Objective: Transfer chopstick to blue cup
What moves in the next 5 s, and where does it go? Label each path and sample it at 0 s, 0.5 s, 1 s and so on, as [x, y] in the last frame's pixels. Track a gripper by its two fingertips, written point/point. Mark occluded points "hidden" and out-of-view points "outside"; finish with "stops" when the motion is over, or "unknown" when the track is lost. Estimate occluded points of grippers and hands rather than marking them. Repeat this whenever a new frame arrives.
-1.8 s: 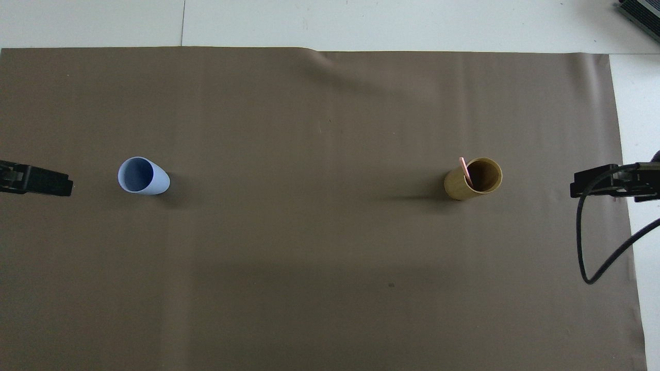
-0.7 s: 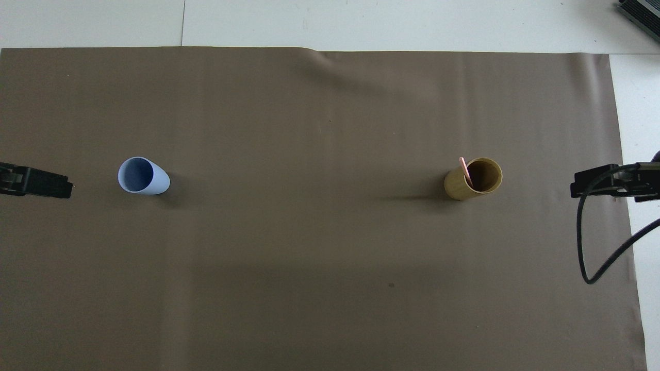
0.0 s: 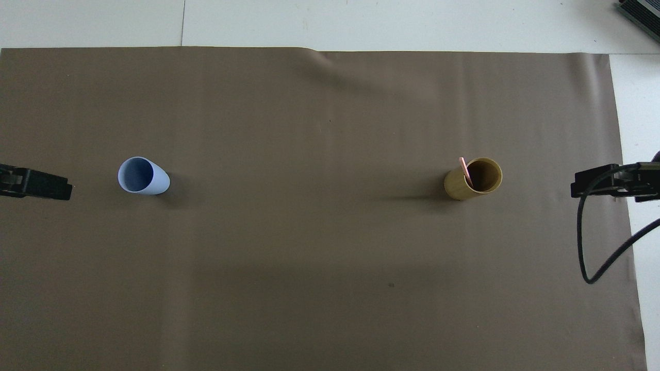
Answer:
robot's left gripper: [64, 192]/outside [64, 192]/outside [64, 192]/outside [57, 193]/outside [57, 194]/outside [24, 196]/outside [39, 188]/outside [103, 181]/[55, 173] [129, 167]/[87, 160] [133, 170]/[97, 165] [130, 172]/[120, 173]

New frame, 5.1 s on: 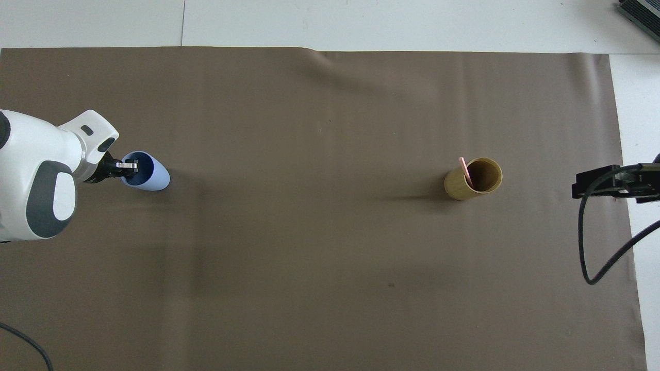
blue cup: [145, 171] [171, 171] [266, 193] [313, 206] [318, 207] stops
robot's left gripper: [128, 172]/[123, 173] [153, 173]/[151, 173] [256, 196]/[253, 196] [302, 208]/[300, 208] [321, 198]/[295, 203] [288, 195]/[246, 200] [169, 190]/[118, 188] [77, 180]/[17, 174] [78, 184]/[18, 177] [76, 189]/[15, 182] [74, 189]/[13, 182]
robot's right gripper: [637, 196]/[577, 191] [637, 196]/[577, 192] [637, 197]/[576, 193] [637, 197]/[576, 193] [636, 197]/[576, 193] [629, 195]/[570, 194] [582, 156]/[538, 181] [531, 144]/[501, 178] [510, 134]/[485, 172] [477, 128]/[455, 162] [468, 127]/[448, 160]

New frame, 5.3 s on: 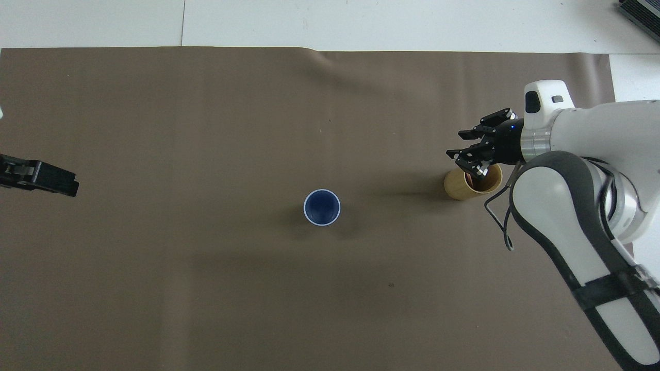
pink chopstick: [468, 176] [468, 176] [473, 175] [487, 172] [482, 168] [445, 165] [353, 177] [325, 182] [325, 189] [320, 190] [317, 189]
robot's right gripper: [460, 136]/[449, 153] [455, 143]/[452, 148] [459, 144]/[457, 147] [480, 137]/[477, 140] [491, 128]/[488, 131] [443, 120]/[440, 124] [337, 133]/[333, 136] [311, 132]/[308, 135] [313, 146]/[310, 148] [297, 161]/[292, 166] [323, 144]/[290, 171]

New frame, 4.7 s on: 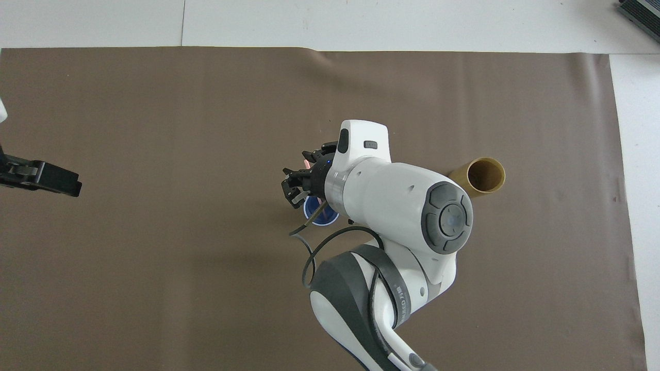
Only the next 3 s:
robot's right gripper: [305, 156]/[289, 171] [352, 131]/[315, 158] [463, 110]/[418, 131] [537, 124]/[481, 134] [642, 152]/[581, 151] [645, 179]/[586, 175] [636, 191]/[576, 189]

